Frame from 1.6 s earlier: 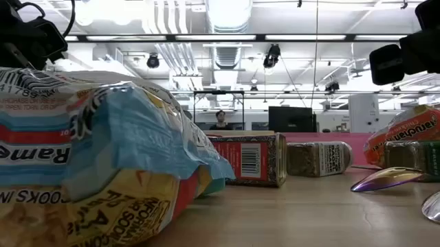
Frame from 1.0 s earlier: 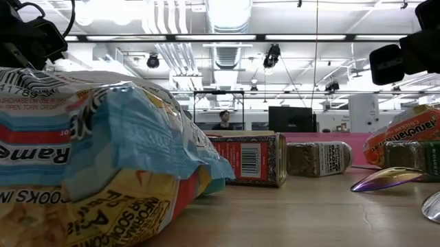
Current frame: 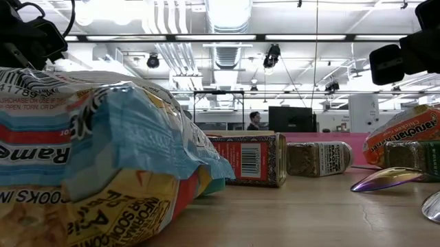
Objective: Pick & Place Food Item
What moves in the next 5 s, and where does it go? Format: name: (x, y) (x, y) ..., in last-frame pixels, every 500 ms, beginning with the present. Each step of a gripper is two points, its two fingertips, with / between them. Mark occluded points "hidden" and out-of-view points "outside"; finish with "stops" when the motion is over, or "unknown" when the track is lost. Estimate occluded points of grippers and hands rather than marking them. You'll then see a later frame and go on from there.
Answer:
robot's left gripper: (76, 87)/(39, 40) (76, 87)/(39, 40) (76, 87)/(39, 40) (80, 82)/(34, 44) (94, 53)/(50, 18) (108, 55)/(84, 21) (113, 47)/(96, 18) stops
robot's right gripper: (408, 42)/(404, 44) (408, 42)/(404, 43) (408, 42)/(404, 43) (408, 39)/(404, 41) outside outside outside (336, 14)/(335, 16) (341, 52)/(341, 53) (339, 74)/(339, 75) (342, 85)/(342, 86)

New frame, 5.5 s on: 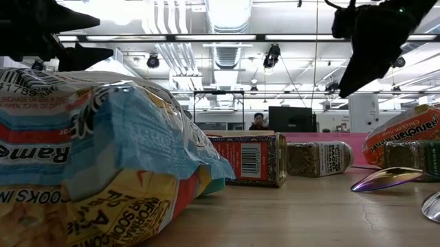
orange ramen packet: (411, 137) (411, 137) (411, 137) (411, 137) (412, 139) (412, 140) (393, 123) (368, 101) (343, 78) (332, 102) (322, 125)
robot's left gripper: (113, 51)/(98, 21) (113, 49)/(98, 17) (112, 56)/(98, 24) (110, 61)/(96, 27) (109, 36)/outside (107, 18)/outside (104, 19)/outside (104, 19)/outside (105, 27)/outside (105, 22)/outside (105, 29)/(97, 0)
robot's right gripper: (340, 90)/(341, 97) (376, 103)/(368, 101) (403, 98)/(397, 92) (424, 115)/(425, 108) (427, 130)/(428, 123) (430, 141)/(434, 136) (432, 127)/(432, 127) (390, 82)/(390, 82) (344, 70)/(344, 70) (324, 100)/(324, 100) (321, 121)/(321, 121)

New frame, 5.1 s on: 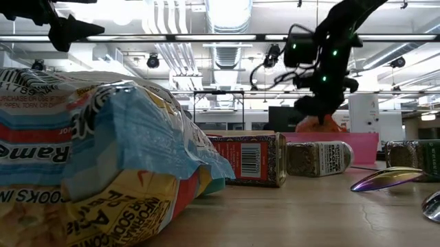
robot's left gripper: (105, 29)/(97, 0) (105, 32)/(97, 3) (105, 32)/(97, 3) (105, 32)/(97, 4) (105, 31)/(97, 3) (116, 38)/(111, 16) (109, 66)/(89, 43) (121, 88)/(92, 79) (146, 118)/(96, 134) (158, 133)/(104, 154) (161, 146)/(108, 168)
robot's right gripper: (322, 125)/(322, 125) (328, 137)/(328, 137) (332, 139)/(332, 139) (333, 146)/(335, 143) (327, 131)/(335, 126) (318, 114)/(327, 112) (309, 117)/(316, 114) stops

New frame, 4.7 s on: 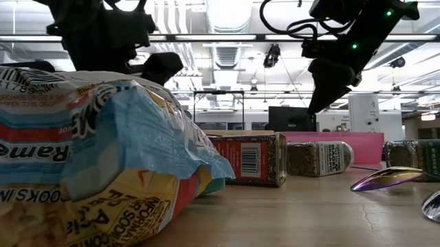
wrapped snack bar: hidden hidden hidden hidden hidden (164, 6) (167, 10) (160, 7) (154, 4) (150, 2) hidden
robot's left gripper: (160, 135)/(108, 155) (162, 147)/(108, 170) (149, 162)/(117, 176) (142, 162)/(116, 173) (154, 104)/(134, 108) (173, 15)/outside (169, 26)/(159, 3) (161, 22)/outside (162, 12)/outside (161, 11)/outside (170, 8)/outside
robot's right gripper: (309, 114)/(314, 112) (307, 114)/(313, 112) (304, 112)/(310, 110) (303, 109)/(309, 109) (275, 70)/(277, 75) (242, 1)/outside outside (176, 6)/outside outside outside outside

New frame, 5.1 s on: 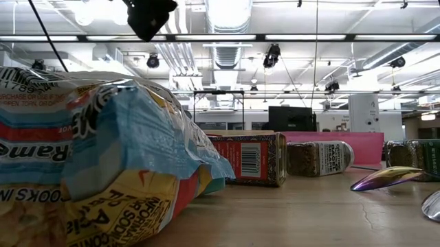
wrapped snack bar: hidden hidden hidden hidden hidden hidden hidden (196, 53) (202, 90) (203, 117) (201, 133)
robot's left gripper: (172, 4)/outside outside outside outside outside outside (199, 12)/outside (193, 57)/(196, 48) (206, 89)/(208, 86) (201, 117)/(200, 116) (201, 131)/(199, 131)
robot's right gripper: outside outside outside outside outside outside outside outside/(274, 12) (275, 7)/(282, 24) (279, 20)/(285, 34) (280, 22)/(285, 35)

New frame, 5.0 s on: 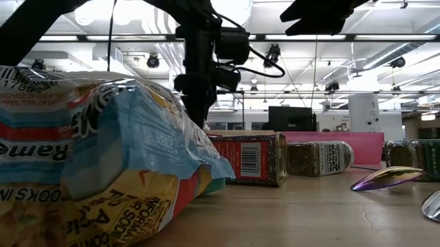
robot's left gripper: (201, 131)/(199, 131) (202, 133)/(198, 133) (199, 140)/(194, 141) (204, 140)/(199, 141) (204, 140)/(199, 141) (204, 139)/(197, 141) (205, 123)/(201, 126) (193, 109)/(178, 105) (173, 139)/(144, 139) (161, 166)/(134, 169) (147, 170)/(146, 170)

